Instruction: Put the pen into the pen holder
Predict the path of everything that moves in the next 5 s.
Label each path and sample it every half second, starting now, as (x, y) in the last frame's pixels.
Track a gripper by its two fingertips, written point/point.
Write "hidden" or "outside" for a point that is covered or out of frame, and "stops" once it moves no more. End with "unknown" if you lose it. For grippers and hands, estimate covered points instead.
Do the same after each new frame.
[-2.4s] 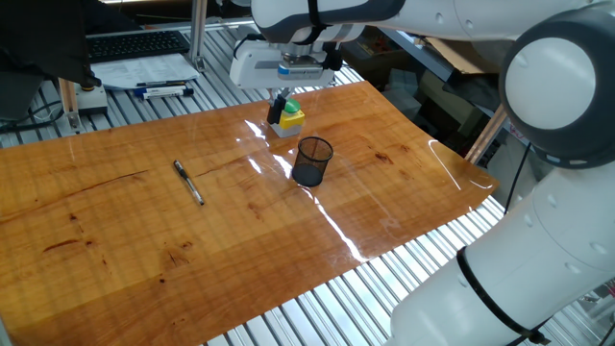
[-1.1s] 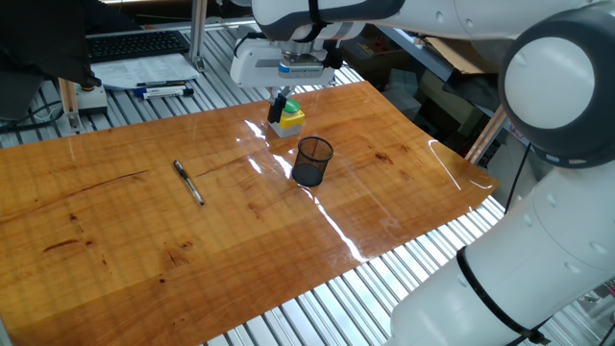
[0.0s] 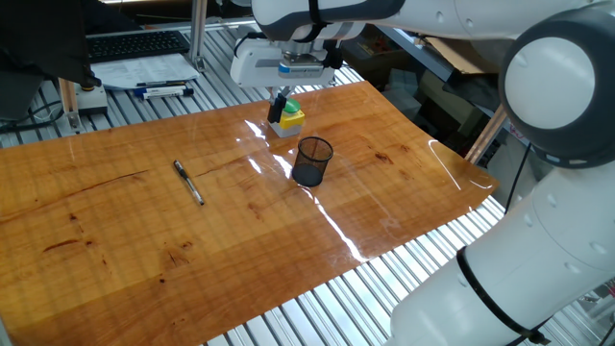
robot gripper: (272, 122)/(277, 122) (272, 122)/(277, 122) (272, 122)/(277, 122) (272, 122)/(277, 122) (270, 125)/(275, 125) (268, 129)/(273, 129) (266, 135)/(270, 134) (263, 139)/(268, 138) (259, 141)/(264, 140) (254, 141)/(259, 140) (250, 145)/(254, 144)

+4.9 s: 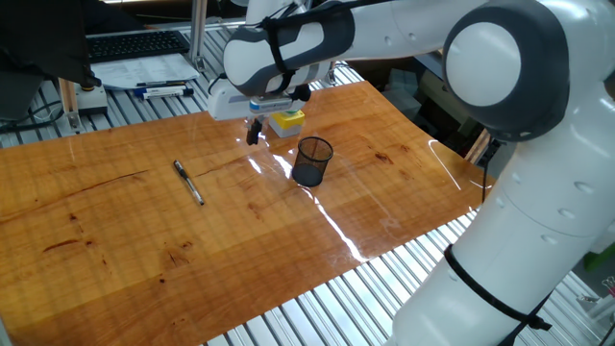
robot gripper: (250, 144)/(255, 143) (249, 146)/(254, 145) (249, 147)/(254, 146) (244, 152)/(249, 151) (237, 156)/(242, 155) (228, 160)/(233, 159) (218, 166)/(223, 165) (214, 169)/(219, 168) (205, 175)/(209, 173) (194, 186)/(199, 185) (192, 185)/(197, 184)

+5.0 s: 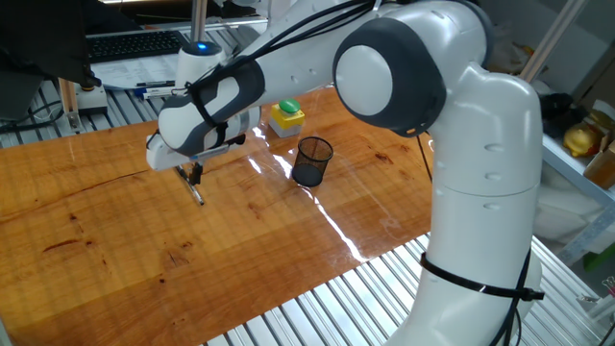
robot gripper: (192, 185)/(197, 184) (192, 188)/(197, 186) (193, 191)/(198, 189) (193, 192)/(198, 190) (189, 193)/(202, 189) (178, 196)/(212, 186) (176, 199)/(214, 187) (175, 201)/(214, 189) (175, 202)/(213, 191) (175, 203)/(213, 191) (180, 201)/(209, 192)

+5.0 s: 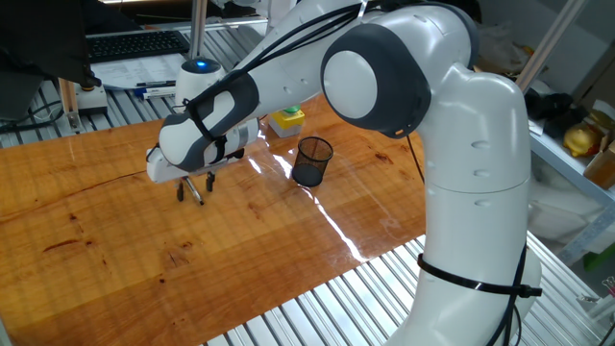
black and clear pen: (188, 182) (187, 183) (187, 183) (187, 183) (187, 174) (190, 163) (203, 153) (225, 140) (232, 136) (246, 129) (252, 127)
robot gripper: (180, 201)/(209, 192) (192, 197)/(198, 195) (192, 197)/(198, 195) (192, 197)/(198, 195) (191, 189)/(197, 187) (194, 178)/(200, 176) (208, 168)/(214, 166) (228, 154)/(235, 153) (235, 150)/(241, 149) (245, 140)/(252, 141) (250, 139)/(257, 140)

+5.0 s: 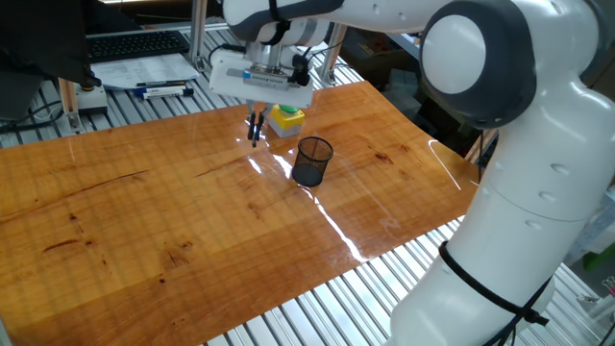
black and clear pen: (252, 127) (262, 122) (267, 121) (274, 117) (281, 112) (285, 110) stops
robot gripper: (250, 139)/(257, 140) (258, 135)/(264, 136) (262, 134)/(269, 136) (269, 130)/(276, 131) (278, 124)/(284, 125) stops

